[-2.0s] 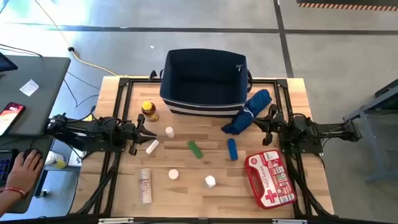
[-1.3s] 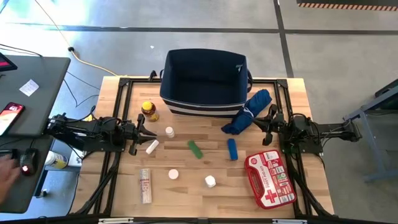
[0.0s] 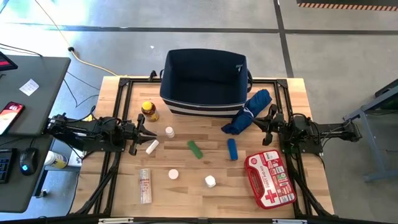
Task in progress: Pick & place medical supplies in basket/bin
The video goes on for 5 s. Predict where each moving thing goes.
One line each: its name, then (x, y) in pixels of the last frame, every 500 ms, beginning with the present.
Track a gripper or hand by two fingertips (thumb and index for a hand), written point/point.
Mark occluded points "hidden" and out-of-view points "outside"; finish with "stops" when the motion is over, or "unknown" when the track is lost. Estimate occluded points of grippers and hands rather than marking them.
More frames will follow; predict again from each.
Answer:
robot's left gripper: (157, 136)/(156, 140) (156, 134)/(155, 137) (156, 119)/(156, 123) (173, 115)/(173, 119) (167, 109)/(166, 113) (162, 106)/(161, 109) (163, 101)/(162, 104) (166, 103)/(165, 105) (164, 115)/(165, 117) (152, 120)/(154, 121) (134, 106)/(137, 108)
robot's right gripper: (251, 119)/(251, 119) (251, 119)/(251, 119) (251, 119)/(251, 119) (254, 114)/(254, 114) (268, 97)/(268, 97) (269, 79)/(269, 79) (240, 110)/(240, 110) (226, 119)/(226, 119) (224, 107)/(224, 107) (223, 109)/(223, 109) (236, 107)/(236, 106)

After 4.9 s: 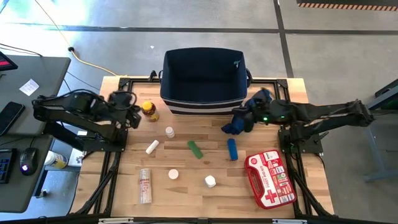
amber bottle with yellow cap: (150, 111) (150, 111) (150, 111) (150, 111) (150, 111) (152, 111) (152, 111) (151, 111) (147, 105) (149, 74) (164, 58)
robot's left gripper: (139, 107)/(141, 109) (134, 103)/(143, 109) (137, 98)/(146, 108) (144, 101)/(151, 110) (143, 102)/(150, 111) (146, 101)/(152, 110) (148, 101)/(153, 108) (146, 102)/(151, 109) (141, 96)/(146, 104) (129, 60)/(138, 68) (154, 50)/(161, 59)

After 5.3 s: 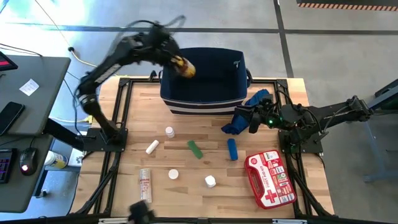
amber bottle with yellow cap: (183, 67) (183, 83) (183, 82) (182, 83) stops
human hand: outside (159, 216)/(154, 200) (159, 213)/(154, 195) (157, 214)/(151, 195) (156, 216)/(149, 197) (156, 218)/(148, 200) (152, 220)/(144, 203) (149, 222)/(140, 211) outside outside outside
robot's left gripper: (177, 58)/(182, 67) (182, 74)/(185, 83) (181, 72)/(184, 81) (178, 70)/(182, 80) (176, 70)/(180, 80) (177, 71)/(181, 80) (172, 68)/(179, 81) (176, 65)/(182, 78) (165, 81)/(174, 91) (164, 118)/(171, 125) (167, 138)/(175, 142)
robot's right gripper: (235, 109)/(236, 107) (235, 109)/(236, 108) (234, 111)/(235, 109) (234, 113)/(235, 111) (234, 114)/(235, 112) (234, 115)/(234, 113) (233, 116)/(234, 114) (233, 117)/(234, 115) (233, 119)/(234, 117) (234, 134)/(234, 132) (241, 151)/(241, 148)

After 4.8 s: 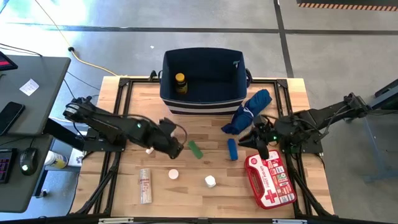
small white pill bottle: (170, 132) hidden hidden hidden (170, 132) hidden hidden hidden hidden hidden (198, 121)
robot's left gripper: (170, 135)/(177, 140) (167, 133)/(177, 137) (163, 123)/(175, 131) (165, 123)/(175, 130) (165, 122)/(175, 130) (167, 125)/(175, 133) (165, 129)/(172, 135) (167, 129)/(174, 134) (167, 129)/(174, 134) (170, 131)/(176, 136) (193, 114)/(197, 122)

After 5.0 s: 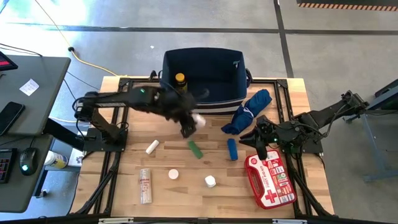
small white pill bottle: (198, 121) (195, 76) (195, 74) hidden hidden hidden hidden hidden (192, 83) stops
human hand: outside outside (168, 220)/(162, 210) (173, 213)/(169, 198) (173, 210)/(169, 196) (175, 210)/(170, 195) (175, 210)/(170, 195) (175, 210)/(169, 193) (173, 210)/(167, 193) (173, 216)/(167, 199) outside
robot's left gripper: (193, 114)/(197, 122) (189, 72)/(194, 79) (191, 75)/(194, 81) (192, 79)/(194, 86) (190, 78)/(192, 85) (191, 79)/(192, 86) (192, 79)/(193, 86) (190, 77)/(193, 87) (189, 73)/(192, 85) (192, 63)/(197, 74) (190, 63)/(196, 72)
robot's right gripper: (239, 141)/(239, 139) (238, 131)/(239, 129) (238, 125)/(239, 124) (238, 122)/(239, 121) (238, 124)/(239, 123) (238, 125)/(239, 124) (238, 125)/(239, 124) (238, 126)/(239, 125) (238, 126)/(239, 124) (238, 126)/(239, 124) (241, 131)/(242, 130)

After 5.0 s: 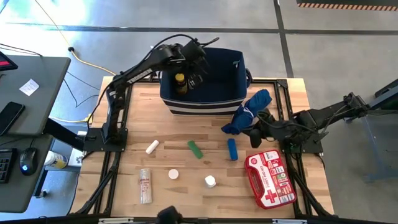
red first aid kit: (271, 179) (271, 179) (271, 179) (271, 179) (271, 179) (271, 179) (271, 179) (271, 179) (271, 178) (257, 146) (241, 105)
robot's left gripper: (190, 63)/(196, 72) (185, 73)/(192, 81) (187, 100)/(193, 108) (191, 114)/(194, 126) (184, 123)/(185, 136) (178, 127)/(179, 139) (177, 127)/(178, 138) (177, 125)/(179, 135) (177, 124)/(179, 135) (171, 113)/(172, 124) (169, 101)/(171, 112)
robot's right gripper: (241, 131)/(242, 130) (243, 154)/(244, 152) (247, 182)/(251, 179) (243, 184)/(249, 181) (244, 186)/(252, 183) (246, 187)/(254, 183) (246, 183)/(253, 180) (246, 184)/(251, 182) (249, 184)/(250, 184) (248, 170)/(249, 169) (234, 123)/(235, 122)

